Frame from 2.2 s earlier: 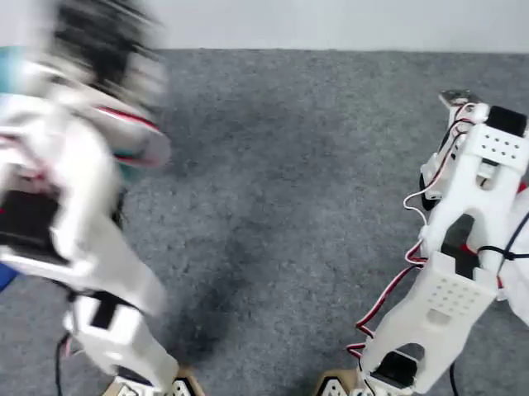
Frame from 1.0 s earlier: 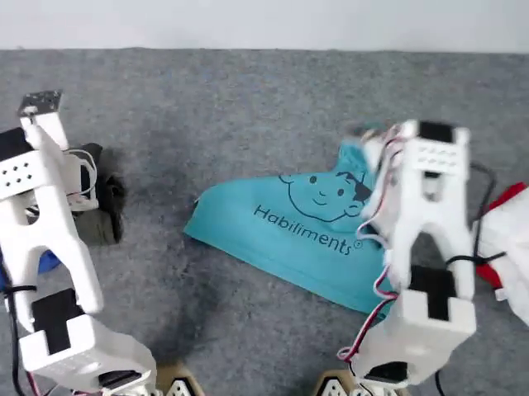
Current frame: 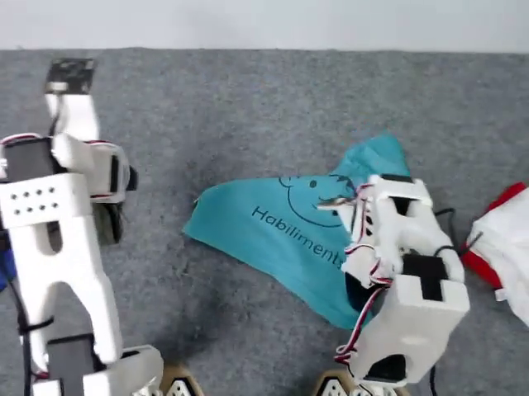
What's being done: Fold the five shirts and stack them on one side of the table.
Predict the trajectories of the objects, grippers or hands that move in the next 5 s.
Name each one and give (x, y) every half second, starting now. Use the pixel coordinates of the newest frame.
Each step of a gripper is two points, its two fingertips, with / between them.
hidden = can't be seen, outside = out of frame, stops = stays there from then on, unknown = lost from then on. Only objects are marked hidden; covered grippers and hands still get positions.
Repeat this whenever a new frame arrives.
teal printed T-shirt: (319, 226) (317, 231) (314, 237) (314, 237) (314, 237) (327, 247) (339, 258) (346, 262) (348, 262) (331, 260) (301, 255)
left gripper: (126, 186)/(136, 180) (176, 230)/(191, 227) (180, 241)/(197, 242) (183, 243)/(191, 244) (180, 247)/(186, 248) (187, 248)/(193, 250) (193, 249)/(200, 252) (220, 253)/(227, 256) (259, 257)/(267, 261) (242, 246)/(250, 250) (201, 230)/(207, 232)
right gripper: (360, 312)/(370, 313) (339, 323)/(347, 323) (337, 318)/(357, 310) (374, 231)/(397, 221) (375, 221)/(393, 219) (399, 238)/(412, 237) (422, 254)/(432, 255) (434, 256)/(443, 257) (439, 247)/(447, 247) (440, 246)/(448, 245) (435, 243)/(443, 242)

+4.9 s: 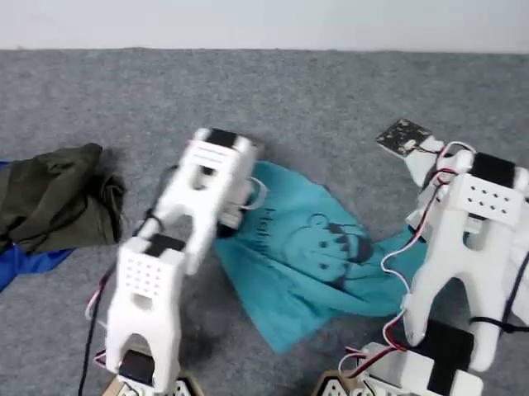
teal printed T-shirt: (312, 257) (271, 248) (258, 246) (256, 248) (262, 253) (268, 257) (268, 257) (268, 257) (268, 257) (273, 250) (302, 218)
left gripper: (217, 234)/(224, 237) (153, 212)/(168, 212) (128, 196)/(161, 191) (126, 193)/(169, 185) (139, 200)/(183, 195) (153, 211)/(196, 208) (168, 233)/(210, 235) (168, 237)/(210, 239) (168, 241)/(210, 242) (168, 244)/(210, 246) (167, 247)/(210, 249)
right gripper: (440, 246)/(448, 245) (410, 238)/(418, 238) (378, 251)/(386, 251) (370, 275)/(379, 275) (386, 296)/(396, 294) (391, 304)/(404, 301) (354, 267)/(377, 261) (338, 254)/(359, 250) (323, 241)/(340, 239) (317, 223)/(331, 223) (347, 182)/(359, 181)

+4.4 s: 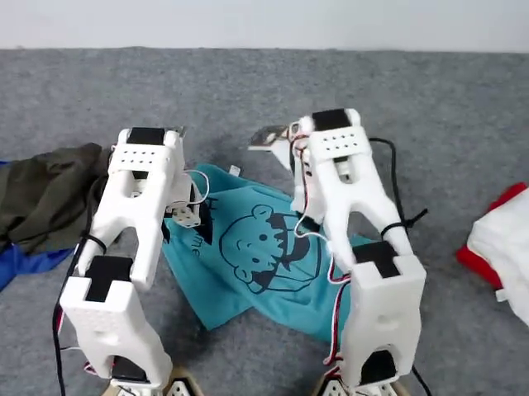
teal printed T-shirt: (268, 257) (296, 225) (324, 193) (336, 181) (336, 181) (336, 181) (336, 178) (336, 176) (336, 176) (336, 178) (327, 195)
left gripper: (168, 243)/(210, 245) (167, 246)/(210, 248) (167, 250)/(210, 251) (167, 251)/(210, 252) (200, 255)/(237, 265) (245, 274)/(264, 290) (235, 255)/(248, 265) (225, 236)/(231, 240) (221, 233)/(226, 236) (219, 235)/(224, 239) (205, 260)/(210, 264)
right gripper: (311, 231)/(326, 231) (341, 190)/(353, 190) (371, 149)/(381, 148) (383, 160)/(395, 158) (411, 178)/(432, 175) (428, 216)/(450, 221) (415, 231)/(439, 236) (402, 246)/(427, 252) (384, 251)/(405, 255) (386, 252)/(397, 255) (386, 277)/(396, 279)

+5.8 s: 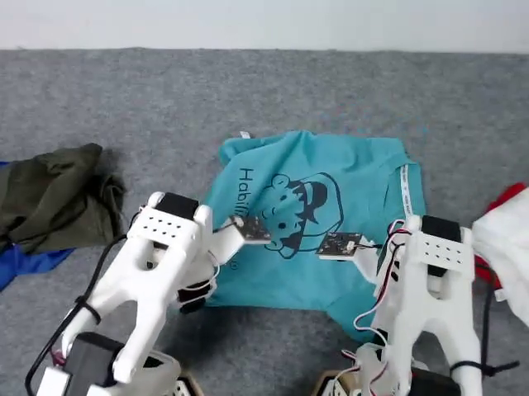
teal printed T-shirt: (310, 229) (307, 231) (303, 233) (299, 233) (293, 233) (289, 232) stops
left gripper: (178, 309)/(184, 313) (191, 248)/(204, 249) (205, 186)/(224, 186) (198, 162)/(216, 161) (176, 162)/(188, 161) (157, 161)/(166, 160) (146, 157)/(170, 154) (159, 213)/(202, 221) (152, 304)/(195, 314) (169, 327)/(188, 335) (162, 322)/(175, 328)
right gripper: (385, 327)/(395, 328) (393, 312)/(403, 312) (400, 296)/(410, 296) (403, 290)/(413, 290) (403, 290)/(413, 290) (403, 290)/(413, 290) (403, 290)/(413, 290) (403, 290)/(413, 290) (403, 290)/(413, 290) (403, 289)/(413, 288) (404, 285)/(414, 284)

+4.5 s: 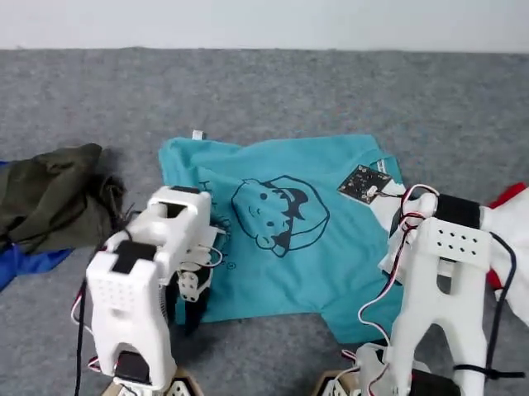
left gripper: (169, 327)/(188, 335) (162, 322)/(175, 328) (154, 316)/(163, 321) (140, 311)/(157, 310) (121, 305)/(156, 297) (113, 284)/(145, 272) (112, 278)/(144, 265) (115, 285)/(147, 275) stops
right gripper: (403, 289)/(413, 288) (404, 285)/(414, 284) (405, 281)/(415, 280) (406, 273)/(418, 270) (405, 261)/(421, 254) (381, 186)/(402, 180) (354, 172)/(377, 167) (364, 168)/(380, 164) (365, 194)/(378, 193) (363, 198)/(379, 196) (337, 185)/(357, 180)

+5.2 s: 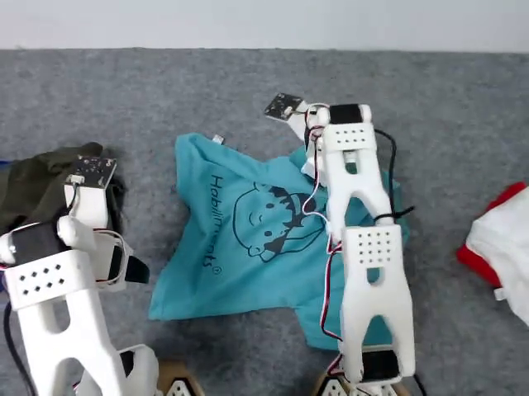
teal printed T-shirt: (286, 240) (286, 239) (286, 239) (291, 230) (286, 246) (282, 263) stops
left gripper: (116, 286)/(148, 277) (116, 286)/(148, 277) (116, 286)/(148, 277) (116, 286)/(148, 277) (116, 286)/(148, 277) (153, 264)/(186, 260) (216, 227)/(250, 230) (267, 199)/(301, 210) (272, 200)/(294, 211) (249, 177)/(257, 179) (207, 149)/(215, 151)
right gripper: (321, 186)/(341, 181) (322, 181)/(336, 178) (325, 178)/(334, 176) (342, 151)/(350, 149) (344, 214)/(352, 213) (355, 266)/(366, 263) (381, 268)/(397, 263) (405, 273)/(424, 265) (410, 285)/(429, 279) (404, 289)/(423, 283) (400, 286)/(419, 280)

